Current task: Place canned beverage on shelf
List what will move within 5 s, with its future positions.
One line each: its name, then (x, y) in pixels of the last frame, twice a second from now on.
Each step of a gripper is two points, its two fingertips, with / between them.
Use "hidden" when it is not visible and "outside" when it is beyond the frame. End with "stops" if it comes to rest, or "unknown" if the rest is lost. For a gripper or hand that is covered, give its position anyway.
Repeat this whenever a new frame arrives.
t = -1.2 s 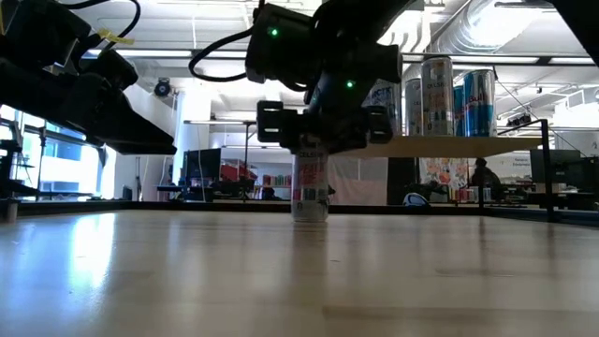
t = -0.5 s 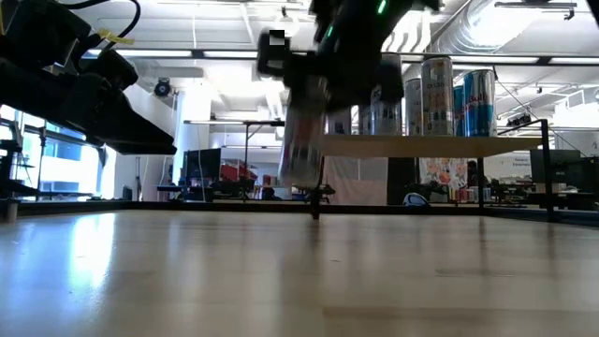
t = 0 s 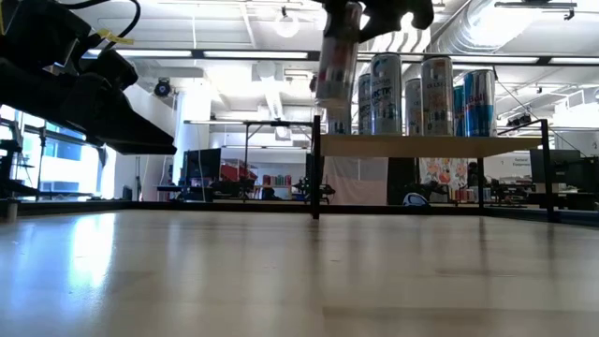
silver and red Celsius can: (339, 55) (341, 77) (341, 95) stops
robot's right gripper: (329, 34)/(353, 41) (337, 61)/(359, 64) (330, 78)/(352, 80) (327, 79)/(354, 82) (328, 65)/(360, 68) (373, 66)/(411, 71) outside (426, 12)/(431, 41) (378, 39)/(369, 59) (432, 36)/(415, 56) (460, 55)/(443, 73)

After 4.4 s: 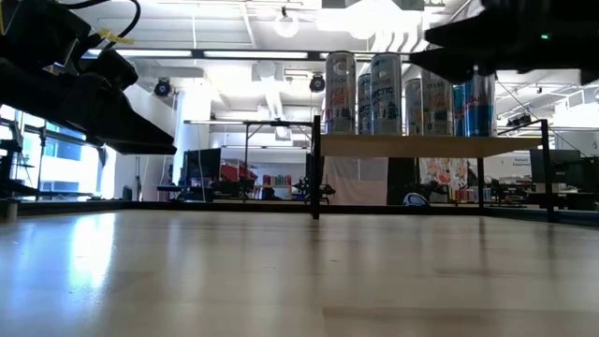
robot's left gripper: (178, 149)/(173, 142) (178, 149)/(173, 142) (178, 149)/(173, 142) (178, 150)/(173, 142) (178, 149)/(173, 142) (176, 128)/(171, 115) (170, 81)/(163, 56) (164, 81)/(156, 56) stops
robot's right gripper: (419, 37)/(405, 58) (458, 57)/(440, 75) (468, 61)/(451, 78) (473, 74)/(456, 91) stops

